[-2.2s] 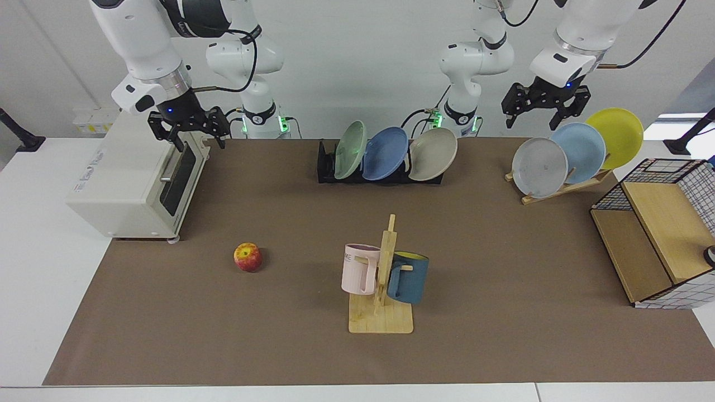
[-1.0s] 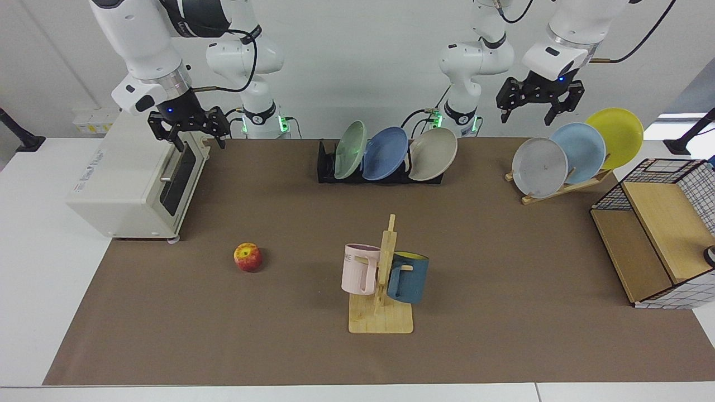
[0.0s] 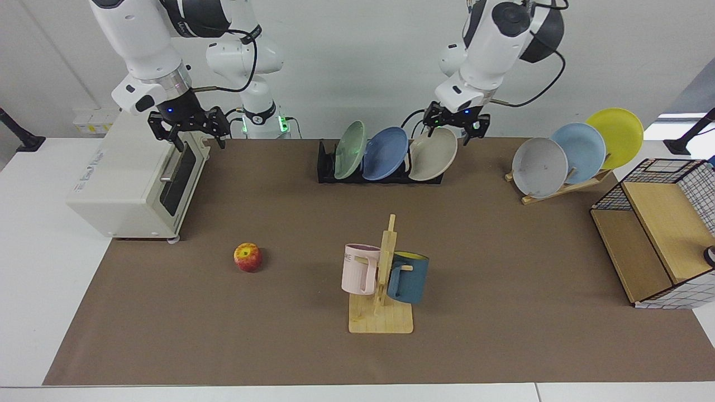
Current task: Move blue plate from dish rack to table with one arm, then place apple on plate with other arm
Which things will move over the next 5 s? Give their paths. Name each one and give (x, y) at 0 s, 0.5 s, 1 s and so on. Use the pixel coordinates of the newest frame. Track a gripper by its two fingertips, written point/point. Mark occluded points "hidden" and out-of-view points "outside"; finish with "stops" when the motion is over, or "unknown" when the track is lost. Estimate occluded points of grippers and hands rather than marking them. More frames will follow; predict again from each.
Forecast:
blue plate: (384, 153) (384, 153) (384, 153) (384, 153) (384, 151) (392, 149) (411, 165) (416, 196) (403, 214) (389, 214) (377, 213)
robot's left gripper: (428, 136)/(460, 144) (393, 143)/(421, 151) (387, 151)/(414, 159) (389, 152)/(406, 155) (394, 151)/(399, 152) (402, 142)/(406, 143) (432, 164)/(437, 165) (434, 199)/(439, 199) (425, 220)/(429, 221) (401, 213)/(405, 214) (397, 211)/(408, 214)
robot's right gripper: (184, 150)/(223, 147) (184, 150)/(223, 147) (184, 150)/(223, 147) (184, 150)/(223, 147) (184, 150)/(223, 147) (184, 150)/(223, 147) (184, 150)/(223, 147) (184, 150)/(223, 147) (181, 151)/(220, 149) (189, 194)/(227, 191) (219, 248)/(253, 244)

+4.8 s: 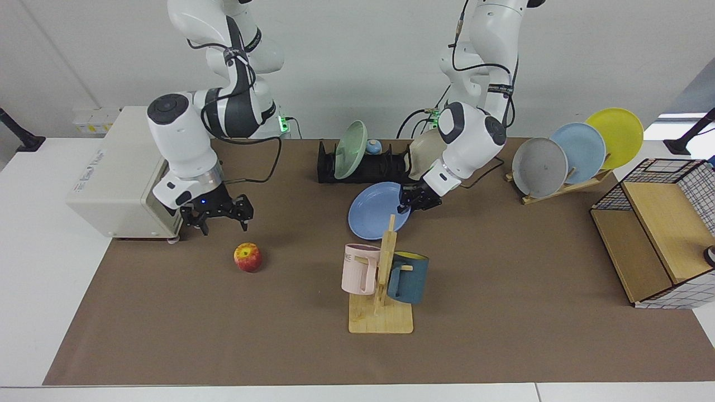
red apple: (248, 257) (248, 257) (248, 257) (248, 257) (248, 257) (248, 255) (255, 246) (304, 212) (357, 192) (377, 198) (379, 203)
robot's left gripper: (398, 212)/(405, 213) (400, 211)/(412, 214) (454, 170)/(470, 172) (480, 134)/(520, 135) (485, 137)/(526, 139) (490, 137)/(531, 139) (492, 137)/(533, 139) (495, 132)/(536, 133) (500, 132)/(542, 132) stops
robot's right gripper: (208, 232)/(244, 228) (224, 259)/(257, 254) (230, 263)/(262, 259) (232, 266)/(264, 263) (234, 266)/(265, 263) (239, 268)/(262, 265) (243, 257)/(268, 252) (300, 220)/(325, 215) (351, 198)/(374, 193) (369, 207)/(390, 201) (370, 213)/(390, 207)

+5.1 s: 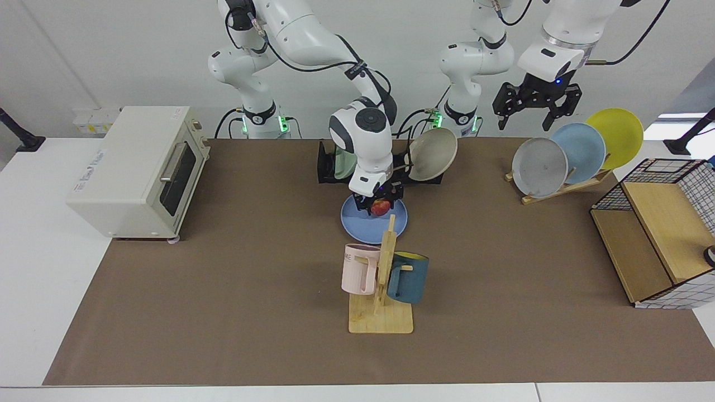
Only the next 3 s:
robot's right gripper: (370, 214)/(390, 208) (367, 215)/(387, 210) (364, 214)/(391, 207) (309, 213)/(343, 207) (240, 184)/(276, 178) (189, 151)/(227, 146) (188, 150)/(226, 146)

